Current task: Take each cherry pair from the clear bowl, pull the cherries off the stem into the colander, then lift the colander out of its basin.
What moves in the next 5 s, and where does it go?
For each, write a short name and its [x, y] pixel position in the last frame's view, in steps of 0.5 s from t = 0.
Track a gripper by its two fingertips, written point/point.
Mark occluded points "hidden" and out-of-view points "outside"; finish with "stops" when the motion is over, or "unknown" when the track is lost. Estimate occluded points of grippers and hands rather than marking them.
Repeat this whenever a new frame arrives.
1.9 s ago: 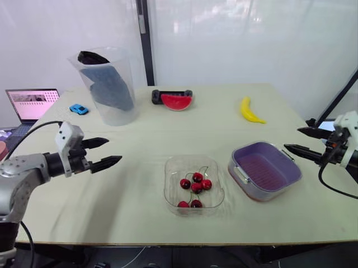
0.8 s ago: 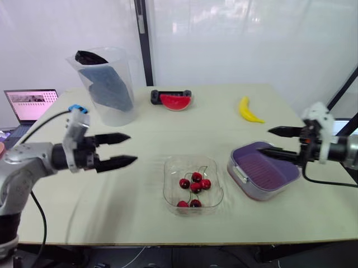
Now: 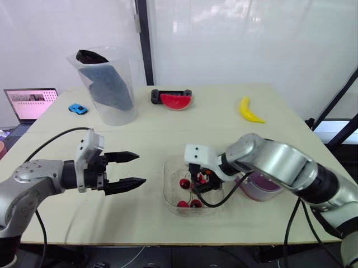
red cherry: [196, 188] [196, 188] [197, 188] [193, 182] [179, 147] [174, 154] [174, 154] [174, 154] [176, 151] [180, 151] [184, 149]
red cherry: [185, 184] [185, 184] [185, 184] [181, 180] [165, 146] [162, 157] [161, 158] [162, 156] [163, 153] [167, 152] [170, 150]
forked green cherry stem: [190, 175] hidden hidden hidden [167, 125] [163, 144] [162, 147] [162, 145] [164, 143] [167, 141] [170, 140]
left gripper: [140, 156]/[147, 180] [140, 158]/[148, 182] [140, 158]/[149, 182] [141, 158]/[149, 182] [141, 117]/[149, 130] [153, 118]/[165, 129] [164, 132]/[170, 138] [169, 138]/[170, 140] [171, 136]/[172, 138] [175, 135]/[175, 136] [178, 132]/[179, 134]
right gripper: [197, 170]/[192, 189] [198, 176]/[193, 191] [199, 181]/[195, 194] [194, 177]/[191, 187] [177, 142]/[179, 151] [171, 149]/[175, 157] [169, 150]/[174, 158] [169, 149]/[175, 157] [186, 142]/[199, 166] [190, 138]/[185, 160] [185, 140]/[180, 156]

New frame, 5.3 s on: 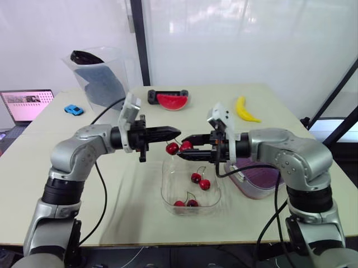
red cherry: [186, 147] [202, 153] [218, 159] [262, 152] [254, 163] [259, 163] hidden hidden hidden hidden hidden
red cherry: [172, 149] [172, 149] [172, 150] [177, 153] [182, 151] [184, 146] [184, 147] [186, 150] [190, 153] [195, 158] [214, 162]
forked green cherry stem: [172, 138] [173, 140] [173, 142] [179, 144] [184, 141] [186, 137] [186, 138] [185, 139] [188, 141] [191, 140] [190, 138]
left gripper: [181, 131]/[181, 133] [180, 132]/[181, 134] [180, 133]/[180, 135] [185, 136]/[185, 138] [189, 133]/[190, 134] [191, 127]/[191, 128] [191, 129]/[192, 131] [191, 131]/[192, 133] stops
right gripper: [181, 141]/[176, 154] [199, 147]/[194, 158] [216, 154]/[211, 162] [261, 144]/[254, 155] [245, 142]/[237, 159] [196, 138]/[190, 154] [183, 141]/[176, 153] [183, 145]/[176, 154] [186, 148]/[180, 157] [192, 154]/[186, 162] [213, 158]/[206, 166]

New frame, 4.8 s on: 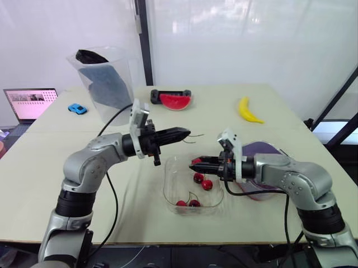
red cherry: [197, 163] [240, 161] [255, 164] [251, 171] [253, 173] [252, 171] [251, 171] [251, 170] [252, 168] hidden hidden
forked green cherry stem: [191, 137] [188, 140] [184, 141] [180, 142] [136, 160] [116, 178] [115, 178] stops
left gripper: [190, 131]/[191, 132] [188, 133]/[188, 135] [184, 135]/[185, 136] [180, 135]/[181, 137] [136, 154]/[137, 156] [114, 174]/[115, 175] [130, 162]/[133, 174] [146, 150]/[151, 172] [146, 130]/[156, 154] [146, 138]/[157, 161] [150, 136]/[161, 160]
right gripper: [195, 159]/[189, 166] [239, 156]/[233, 165] [253, 147]/[249, 160] [247, 135]/[245, 152] [191, 120]/[195, 145] [187, 123]/[188, 147] [191, 137]/[192, 163] [195, 151]/[197, 180] [198, 163]/[197, 192] [205, 171]/[202, 195] [209, 176]/[206, 193]

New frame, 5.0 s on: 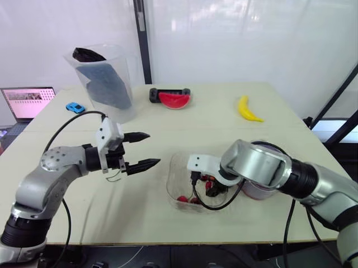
red cherry: [210, 185] [204, 178] hidden hidden [190, 181] [189, 180] [195, 172] [193, 170] [182, 174] [180, 177] [182, 179]
red cherry: [204, 176] [198, 173] hidden hidden [184, 172] [184, 172] [188, 164] [183, 163] [171, 171] [168, 175] [170, 177]
forked green cherry stem: hidden hidden [187, 159] hidden [192, 168] [192, 168] hidden hidden [171, 165] [172, 166] [174, 169]
left gripper: [150, 136]/[161, 160] [151, 135]/[161, 158] [149, 132]/[161, 153] [151, 131]/[162, 152] [153, 131]/[164, 152] [155, 131]/[166, 152] [155, 129]/[166, 150] [161, 132]/[170, 154] [171, 140]/[176, 164] [178, 153]/[180, 169] [182, 162]/[182, 173]
right gripper: [209, 176]/[206, 193] [200, 171]/[198, 181] [183, 168]/[187, 177] [188, 166]/[189, 180] [198, 160]/[192, 179] [192, 169]/[187, 182] [196, 166]/[192, 177] [192, 164]/[191, 175] [180, 168]/[183, 179] [177, 172]/[182, 183] [179, 174]/[184, 184]

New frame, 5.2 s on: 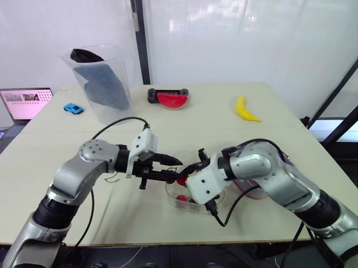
red cherry: [182, 180] [184, 179] [189, 168] [192, 160] [194, 159] [196, 158] [199, 158] [199, 158] [200, 158] [202, 159] [212, 154]
red cherry: [170, 178] [171, 179] [177, 169] [180, 163] [181, 163] [183, 162] [186, 160] stops
forked green cherry stem: [174, 170] [177, 169] [181, 159] [184, 152] [185, 151] [187, 150] [190, 149] [191, 149] [190, 149] [191, 151] [192, 152]
left gripper: [183, 164]/[182, 176] [186, 168]/[186, 170] [191, 157]/[191, 159] [195, 150]/[195, 152] [197, 150]/[197, 152] [199, 148]/[199, 150] stops
right gripper: [179, 174]/[185, 185] [180, 167]/[189, 189] [187, 153]/[186, 177] [191, 148]/[184, 167] [193, 152]/[186, 166] [196, 153]/[189, 166] [197, 151]/[189, 168] [196, 151]/[189, 166] [197, 152]/[190, 164] [200, 154]/[193, 165] [210, 150]/[202, 161]

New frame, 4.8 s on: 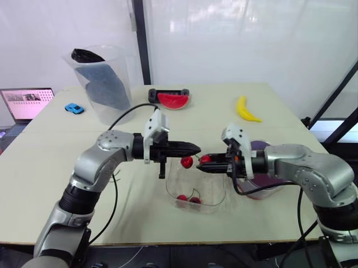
red cherry: hidden [260, 167] [255, 164] [251, 161] stops
red cherry: [205, 160] [222, 146] [243, 161] [265, 176] [271, 179] stops
red cherry: [187, 162] [185, 158] [181, 157] [177, 155] [177, 154] [179, 152] [181, 151] [184, 150] [195, 148] [237, 147] [269, 151]
forked green cherry stem: [192, 153] [191, 150] [186, 148] [181, 147] [181, 145] [183, 143] [185, 141] [187, 141] [188, 140] [188, 140] [178, 146]
left gripper: [201, 149]/[201, 151] [199, 145]/[199, 146] [194, 143]/[194, 144] [188, 141]/[188, 142] [188, 137]/[188, 139] [189, 134]/[190, 136] [191, 133]/[191, 135] [193, 132]/[193, 134] [194, 131]/[195, 133] [192, 130]/[193, 131] [182, 136]/[182, 138]
right gripper: [203, 156]/[196, 167] [219, 142]/[212, 151] [235, 134]/[229, 148] [250, 126]/[247, 145] [229, 129]/[225, 150] [198, 135]/[193, 156] [184, 140]/[179, 158] [182, 143]/[177, 156] [190, 145]/[184, 154] [234, 143]/[228, 153] [266, 147]/[261, 157]

